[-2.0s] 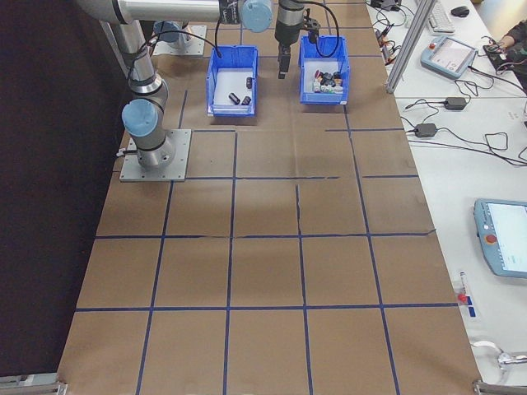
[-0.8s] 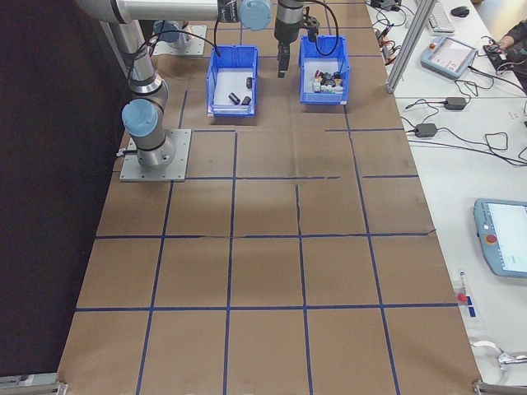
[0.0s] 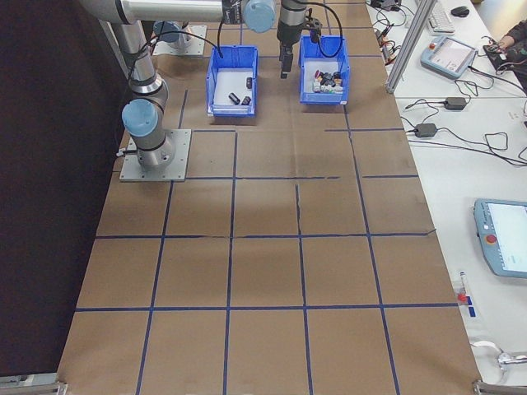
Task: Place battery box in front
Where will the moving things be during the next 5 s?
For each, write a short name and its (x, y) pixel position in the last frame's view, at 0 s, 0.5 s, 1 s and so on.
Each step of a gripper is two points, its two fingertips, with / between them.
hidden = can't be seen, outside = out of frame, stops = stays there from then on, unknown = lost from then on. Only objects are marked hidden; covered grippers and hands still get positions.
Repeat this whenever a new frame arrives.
blue bin with colorful buttons: (324, 71) (324, 71) (324, 71) (324, 71) (324, 71) (324, 71) (324, 71) (324, 71) (324, 71) (330, 67) (338, 64)
right gripper: (284, 78)/(285, 70) (309, 68)/(296, 56) (320, 54)/(299, 47) (329, 40)/(301, 38) (322, 41)/(297, 41) (316, 45)/(292, 45) (313, 51)/(289, 51) (308, 53)/(292, 53) (304, 55)/(297, 55) (309, 52)/(304, 52) (317, 50)/(313, 50)
left gripper: outside outside outside outside outside outside outside outside (194, 59)/(217, 59) (199, 64)/(216, 64) (205, 68)/(215, 68)

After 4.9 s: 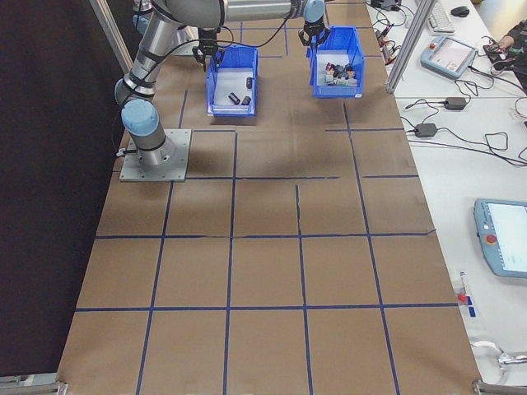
blue bin with black batteries: (232, 81) (236, 77) (249, 66) (270, 50) (290, 34) (306, 42) (321, 57) (332, 70) (330, 76) (328, 78) (325, 80)
blue bin with colorful buttons: (336, 63) (350, 72) (348, 87) (334, 106) (321, 125) (311, 131) (303, 134) (297, 137) (296, 137) stops
right gripper: (315, 49)/(311, 49) (328, 55)/(324, 55) (324, 69)/(320, 69) (309, 89)/(305, 89) (295, 109)/(290, 109) (285, 116)/(280, 116) (276, 119)/(271, 119) (269, 121)/(265, 121) (269, 122)/(264, 122) stops
left gripper: (204, 68)/(215, 68) (211, 65)/(217, 65) (225, 53)/(230, 53) (244, 36)/(249, 36) (263, 19)/(268, 19) (280, 28)/(284, 28) (297, 43)/(301, 43) (308, 56)/(312, 56) (307, 62)/(311, 62) (304, 59)/(314, 59) (301, 56)/(319, 56)

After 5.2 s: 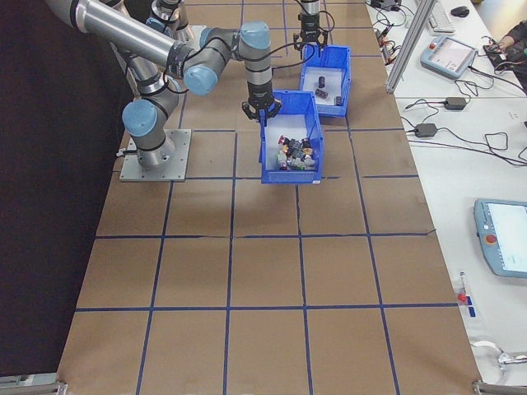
blue bin with colorful buttons: (291, 137) (274, 135) (264, 122) (256, 109) (255, 101) (255, 93) (254, 88) stops
right gripper: (263, 122)/(259, 122) (247, 118)/(243, 118) (238, 106)/(234, 106) (232, 94)/(227, 94) (232, 86)/(228, 86) (233, 78)/(229, 78) (233, 74)/(228, 74) (238, 71)/(227, 72) (249, 67)/(226, 71) (264, 67)/(242, 66) (278, 70)/(261, 62)
left gripper: (300, 54)/(321, 54) (293, 34)/(314, 34) outside outside outside outside outside outside outside outside outside

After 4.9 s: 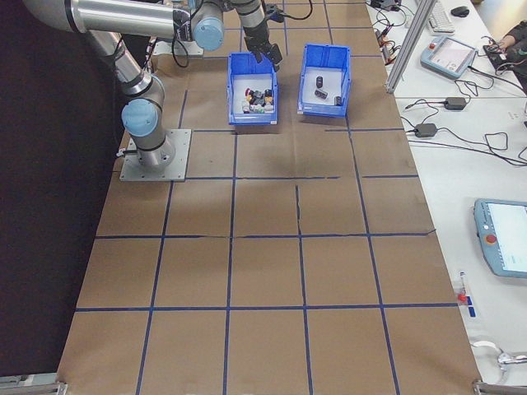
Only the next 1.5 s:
right gripper: (278, 69)/(259, 62) (279, 72)/(267, 65) (280, 76)/(275, 68) (281, 78)/(282, 70)

